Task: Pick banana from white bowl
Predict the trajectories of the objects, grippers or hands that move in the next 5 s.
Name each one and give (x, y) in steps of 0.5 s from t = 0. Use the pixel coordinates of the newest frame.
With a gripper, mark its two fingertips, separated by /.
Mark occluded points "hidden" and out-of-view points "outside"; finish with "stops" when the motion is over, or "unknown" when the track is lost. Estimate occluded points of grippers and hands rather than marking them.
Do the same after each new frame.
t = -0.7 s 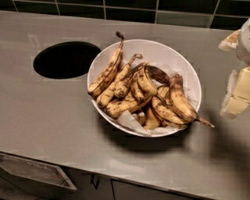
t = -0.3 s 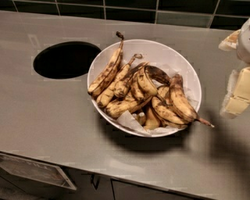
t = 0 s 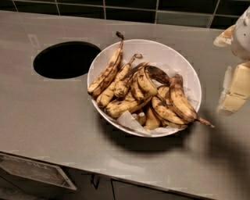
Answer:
robot gripper: (214, 43)/(220, 112) (182, 38)/(202, 108) (170, 36)/(194, 106) (162, 37)/(189, 106) (146, 43)/(179, 108) (139, 49)/(175, 111) (132, 54)/(173, 112) (126, 49)/(172, 107) (125, 47)/(171, 105) (125, 47)/(170, 105) (126, 46)/(170, 104)

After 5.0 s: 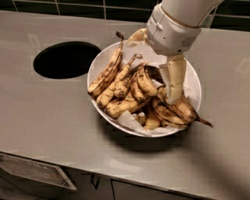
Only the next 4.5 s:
bent overripe banana: (151, 79) (151, 79) (151, 79) (151, 79) (151, 79) (149, 78) (147, 77) (144, 72) (141, 59) (139, 51)
robot gripper: (126, 46)/(170, 104) (124, 43)/(171, 100) (122, 40)/(172, 96) (119, 40)/(170, 93) (115, 44)/(166, 96) (124, 59)/(157, 89) (129, 66)/(150, 84) (130, 62)/(145, 77) (127, 45)/(142, 63) (125, 33)/(139, 54)

